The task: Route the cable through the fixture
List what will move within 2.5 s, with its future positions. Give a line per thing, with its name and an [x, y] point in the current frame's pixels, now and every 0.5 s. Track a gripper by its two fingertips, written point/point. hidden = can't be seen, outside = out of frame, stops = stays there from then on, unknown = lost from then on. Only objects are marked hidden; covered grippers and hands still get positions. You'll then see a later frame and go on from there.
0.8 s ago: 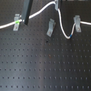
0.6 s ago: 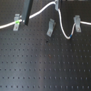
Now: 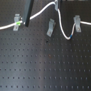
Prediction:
white cable: [46, 21] [44, 19] [45, 20] [46, 23] [46, 23] [46, 24]
robot gripper: [57, 11]/[59, 10] [57, 5]/[59, 3] [55, 6]/[57, 5] [53, 12]/[55, 11] [50, 15]/[52, 14] [48, 18]/[50, 17]

